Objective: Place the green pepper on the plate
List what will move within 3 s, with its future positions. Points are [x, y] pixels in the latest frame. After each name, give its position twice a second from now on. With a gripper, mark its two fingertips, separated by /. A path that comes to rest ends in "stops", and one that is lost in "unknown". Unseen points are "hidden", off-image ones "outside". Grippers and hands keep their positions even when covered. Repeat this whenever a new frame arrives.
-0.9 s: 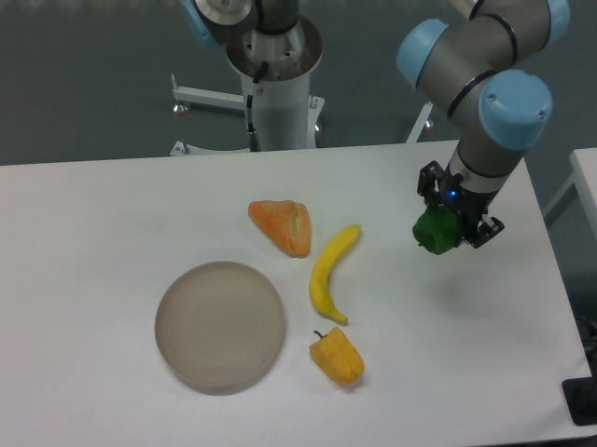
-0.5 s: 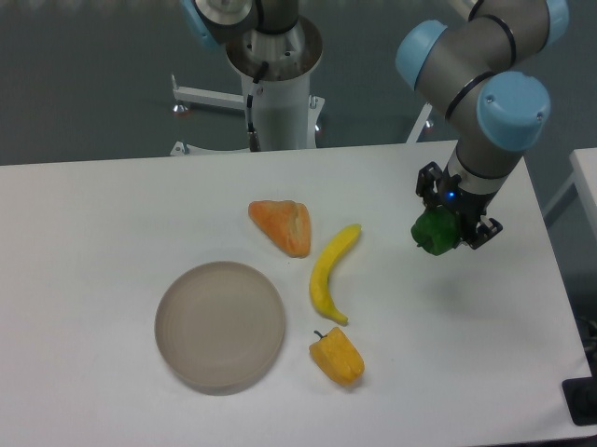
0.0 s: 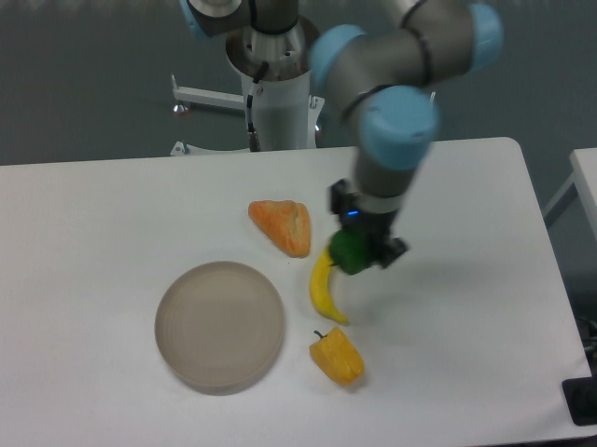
green pepper: [351, 250] [241, 272] [229, 292] [218, 313] [212, 324] stops
gripper: [371, 254]/[359, 240] [251, 271]/[239, 258] [232, 314]/[217, 298] [238, 326]/[203, 291] [341, 304]/[298, 272] [433, 278]/[395, 240] [448, 271]/[411, 232]

